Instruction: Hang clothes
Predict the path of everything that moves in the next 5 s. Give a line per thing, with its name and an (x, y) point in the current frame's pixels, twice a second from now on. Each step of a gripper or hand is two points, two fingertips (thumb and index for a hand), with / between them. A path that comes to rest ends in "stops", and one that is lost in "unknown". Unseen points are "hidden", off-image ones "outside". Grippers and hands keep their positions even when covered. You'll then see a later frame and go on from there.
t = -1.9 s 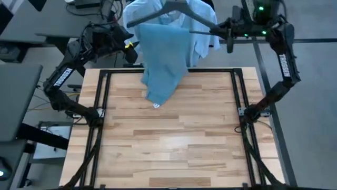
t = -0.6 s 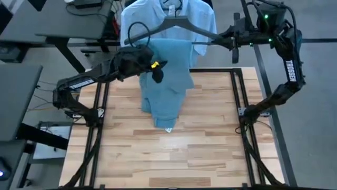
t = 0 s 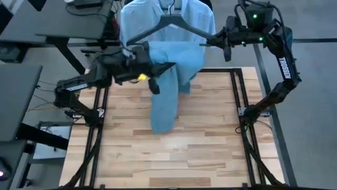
teal trousers: (172, 79) (168, 90) (159, 100) (140, 125) (135, 131) (144, 121) (157, 110) (174, 100) (170, 109) (168, 116) (168, 116)
dark grey hanger: (174, 31) (180, 34) (188, 35) (199, 33) (209, 28) (209, 21) (207, 16) (201, 25) (182, 58) (195, 45) (202, 84)
left gripper: (170, 55)/(176, 63) (155, 76)/(158, 81) (133, 102)/(134, 106) (97, 136)/(98, 141) (94, 142)/(96, 146) (113, 123)/(115, 126) (140, 107)/(141, 109) (158, 112)/(159, 115) (162, 117)/(162, 120) (169, 106)/(170, 108) (167, 108)/(168, 110)
right gripper: (206, 40)/(206, 43) (207, 42)/(207, 44) (209, 42)/(209, 45) (219, 39)/(219, 42) (226, 34)/(226, 37) (227, 32)/(227, 34) (229, 30)/(228, 33) (225, 38)/(224, 40) (213, 58)/(213, 61) (216, 52)/(216, 55) (221, 88)/(220, 91)

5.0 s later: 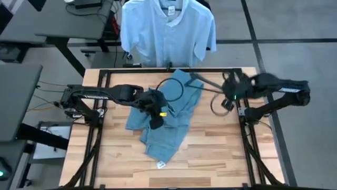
teal trousers: (168, 116) (168, 116) (166, 126) (166, 126) (156, 122) (146, 117) (140, 115) stops
dark grey hanger: (202, 84) (202, 104) (207, 117) (205, 80) (204, 85) (203, 90) (201, 96) (199, 104) (198, 107) stops
left gripper: (167, 108)/(168, 110) (166, 109)/(167, 111) (167, 107)/(168, 109) (180, 121)/(180, 123) (173, 117)/(173, 120) (166, 113)/(167, 116) (161, 103)/(162, 108) (158, 85)/(162, 93) (156, 74)/(160, 84) (153, 69)/(157, 79) (151, 64)/(155, 73)
right gripper: (221, 88)/(220, 91) (223, 107)/(222, 109) (236, 117)/(236, 119) (233, 90)/(233, 93) (229, 98)/(228, 100) (224, 106)/(223, 108) (217, 104)/(215, 107) (207, 87)/(204, 94) (204, 64)/(201, 72) (207, 37)/(202, 44) (210, 10)/(203, 17)

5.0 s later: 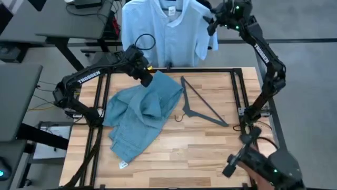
light blue shirt: (170, 34) (167, 33) (167, 33) (167, 36) (165, 44) (162, 49) (161, 51) (162, 52) (162, 53) (161, 51) (155, 52)
dark grey hanger: (171, 4) (168, 5) (165, 4) (158, 8) (152, 22) (148, 31) (147, 35) (148, 37) (148, 39) (148, 36) (146, 37)
left gripper: (151, 64)/(155, 73) (151, 64)/(155, 73) (151, 64)/(155, 73) (146, 52)/(151, 61) (132, 34)/(138, 42) (124, 25)/(130, 31) (132, 25)/(136, 33) (141, 28)/(143, 35) (144, 32)/(145, 36) (140, 33)/(141, 35) (139, 33)/(140, 35)
right gripper: (210, 10)/(203, 17) (199, 14)/(195, 19) (192, 16)/(190, 19) (189, 17)/(187, 20) (184, 28)/(183, 30) (181, 35)/(180, 37) (181, 37)/(180, 39) (182, 37)/(181, 40) (187, 33)/(184, 37) (197, 18)/(193, 27) (202, 22)/(197, 32)
hand on the right: (237, 162)/(249, 149) (232, 165)/(240, 149) (229, 170)/(235, 152) (230, 179)/(237, 162) (227, 186)/(234, 176) (224, 189)/(231, 184) (225, 189)/(231, 185) (225, 189)/(232, 185) (235, 189)/(241, 185) (250, 189)/(254, 186) (252, 187)/(254, 179)

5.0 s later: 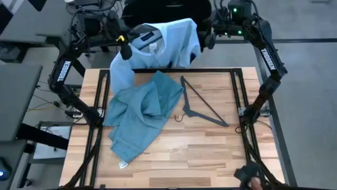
light blue shirt: (155, 52) (155, 53) (163, 52) (164, 45) (156, 46) (153, 49) (156, 61) (155, 61) (154, 61) stops
dark grey hanger: (146, 37) (146, 40) (151, 40) (151, 26) (147, 19) (146, 20) (148, 40) (149, 40) (153, 40) (156, 41) (156, 41)
left gripper: (139, 33)/(140, 35) (139, 36)/(140, 38) (140, 39)/(141, 41) (135, 28)/(135, 31) (128, 20)/(129, 23) (129, 21)/(130, 23) (143, 38)/(144, 40) (144, 39)/(145, 41) (151, 39)/(151, 41) (154, 39)/(155, 41) (155, 39)/(156, 41)
right gripper: (202, 22)/(197, 32) (198, 24)/(194, 31) (209, 21)/(206, 24) (210, 22)/(209, 24) (205, 29)/(203, 31) (198, 40)/(197, 42) (199, 58)/(197, 61) (199, 49)/(197, 57) (193, 41)/(192, 46) (188, 36)/(188, 40) (187, 38)/(187, 41)

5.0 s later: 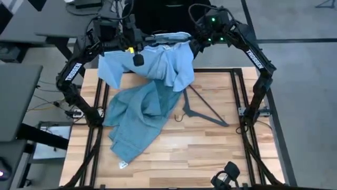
light blue shirt: (151, 61) (148, 61) (146, 62) (143, 63) (143, 64) (139, 67) (139, 66) (148, 60) (152, 58) stops
dark grey hanger: (156, 41) (154, 40) (151, 41) (148, 42) (149, 44) (145, 47) (145, 47) (146, 41) (148, 39) (145, 39) (145, 39)
left gripper: (155, 39)/(156, 41) (154, 39)/(154, 42) (151, 39)/(152, 41) (148, 39)/(149, 41) (150, 40)/(150, 42) (146, 43)/(147, 45) (147, 44)/(147, 46) (147, 38)/(148, 40) (149, 36)/(149, 38) (146, 35)/(147, 37) (145, 35)/(146, 37)
right gripper: (187, 38)/(187, 41) (191, 39)/(191, 41) (190, 40)/(190, 43) (186, 43)/(186, 46) (188, 47)/(189, 50) (181, 53)/(182, 55) (184, 53)/(180, 61) (195, 47)/(192, 53) (193, 36)/(191, 46) (195, 30)/(192, 41) (197, 35)/(196, 40)

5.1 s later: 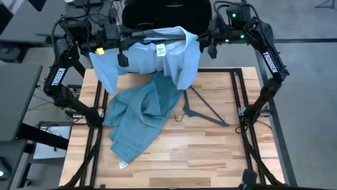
light blue shirt: (150, 59) (145, 62) (143, 66) (145, 69) (147, 73) (148, 75) (155, 74) (180, 67) (180, 65) stops
dark grey hanger: (145, 39) (141, 41) (140, 44) (147, 49) (153, 53) (157, 56) (164, 55) (190, 44) (189, 41) (189, 39) (188, 38)
left gripper: (145, 35)/(146, 37) (142, 37)/(142, 39) (142, 40)/(143, 42) (149, 43)/(150, 46) (156, 47)/(157, 50) (160, 49)/(161, 52) (158, 47)/(159, 51) (150, 41)/(153, 47) (170, 44)/(173, 50) (181, 42)/(183, 48) (171, 38)/(172, 41)
right gripper: (197, 37)/(196, 40) (200, 39)/(200, 43) (198, 40)/(197, 46) (188, 41)/(186, 49) (178, 42)/(176, 52) (171, 45)/(167, 55) (172, 48)/(169, 53) (195, 38)/(194, 41) (195, 36)/(193, 38) stops

